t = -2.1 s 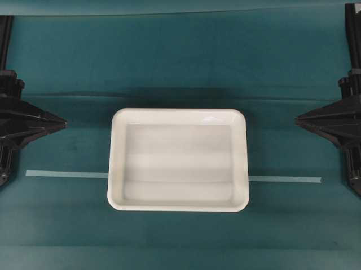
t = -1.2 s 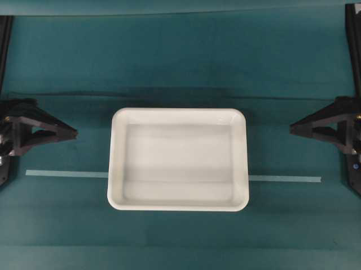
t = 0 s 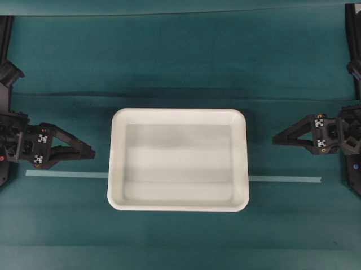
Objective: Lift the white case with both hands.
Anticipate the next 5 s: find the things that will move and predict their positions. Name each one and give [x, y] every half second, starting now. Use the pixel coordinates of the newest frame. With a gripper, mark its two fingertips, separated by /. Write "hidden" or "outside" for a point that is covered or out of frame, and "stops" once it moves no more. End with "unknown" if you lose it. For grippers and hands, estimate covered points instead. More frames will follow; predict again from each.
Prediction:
white rectangular case: [178, 159] [178, 159] [178, 159] [178, 159] [178, 159] [178, 159] [177, 159] [177, 159] [178, 158] [182, 153] [186, 147]
robot's left gripper: [94, 147]/[100, 153] [98, 159]/[109, 166] [98, 150]/[111, 157] [105, 152]/[119, 158] [114, 152]/[128, 159] [113, 150]/[127, 156] [119, 153]/[123, 155] [120, 154]/[122, 155] [121, 151]/[124, 152] [123, 150]/[126, 151] [126, 143]/[129, 143]
robot's right gripper: [272, 138]/[282, 138] [265, 142]/[277, 144] [258, 144]/[271, 145] [242, 151]/[257, 153] [231, 153]/[246, 155] [234, 155]/[248, 158] [238, 155]/[241, 156] [238, 157]/[241, 158] [241, 159]/[244, 160] [249, 145]/[251, 147] [259, 140]/[262, 142]

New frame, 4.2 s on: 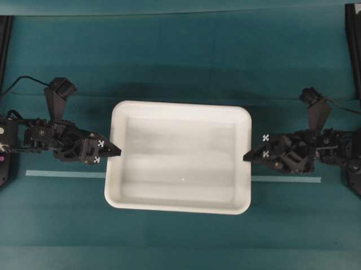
white rectangular case: [179, 157] [184, 151] [188, 145] [193, 138] [198, 129] [199, 120] [199, 116] [193, 127] [186, 141] [184, 147] [181, 150]
robot's left gripper: [122, 149]/[125, 150] [126, 148]/[129, 149] [126, 140]/[128, 140] [122, 129]/[124, 128] [122, 118]/[125, 117] [111, 109]/[113, 107] [110, 110]/[112, 108] [113, 114]/[116, 113] [113, 137]/[116, 136] [113, 144]/[116, 144] [112, 150]/[114, 150]
robot's right gripper: [243, 155]/[246, 156] [255, 142]/[257, 144] [262, 138]/[265, 140] [275, 134]/[277, 136] [294, 126]/[295, 129] [301, 114]/[301, 119] [306, 104]/[305, 108] [287, 123]/[289, 126] [262, 143]/[265, 145] [260, 146]/[264, 147] [252, 149]/[256, 150]

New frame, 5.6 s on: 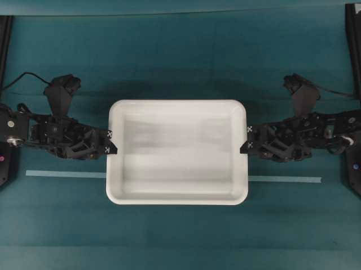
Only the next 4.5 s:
robot's left gripper: [109, 151]/[111, 151] [112, 149]/[115, 149] [114, 149]/[117, 149] [118, 149]/[122, 149] [109, 152]/[135, 152] [99, 145]/[122, 153] [95, 134]/[105, 160] [89, 123]/[90, 155] [60, 103]/[50, 147] [33, 89]/[18, 138]
robot's right gripper: [244, 149]/[248, 149] [242, 149]/[246, 150] [243, 149]/[247, 150] [236, 148]/[258, 152] [234, 145]/[254, 149] [252, 136]/[268, 134] [267, 134]/[272, 115] [296, 141]/[291, 104] [351, 129]/[339, 83] outside

